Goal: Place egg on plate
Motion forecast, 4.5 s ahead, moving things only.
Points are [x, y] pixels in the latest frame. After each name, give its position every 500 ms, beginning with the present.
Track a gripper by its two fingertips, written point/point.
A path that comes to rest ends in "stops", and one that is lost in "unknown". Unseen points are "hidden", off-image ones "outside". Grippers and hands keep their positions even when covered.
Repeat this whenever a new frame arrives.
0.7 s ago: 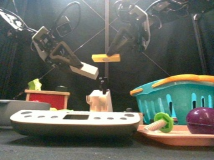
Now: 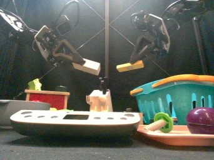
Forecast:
yellow wooden block: [130, 66] [149, 68] [162, 66] [176, 70] [201, 97] [198, 103] [192, 100] [184, 98] hidden hidden
plain wooden block: [87, 66] [80, 63] [76, 61] [73, 62] [72, 62] [72, 63] [72, 63] [71, 64] stops
teal basket with orange handles: [182, 101] [182, 101] [182, 101] [182, 101] [181, 102] [180, 102] [179, 102] [175, 103] stops
left gripper: [84, 63]/[78, 68] [78, 59]/[72, 65] [74, 58]/[68, 63] [71, 58]/[65, 64] [71, 58]/[64, 64] [71, 59]/[64, 64] [71, 60]/[64, 65] [70, 61]/[63, 66] stops
right gripper: [131, 63]/[135, 64] [150, 64]/[155, 65] [163, 62]/[169, 64] [178, 64]/[185, 67] [206, 91]/[213, 91] [202, 99]/[209, 98] [194, 98]/[200, 95] [189, 99]/[195, 97] [196, 107]/[203, 106] [203, 116]/[211, 114]

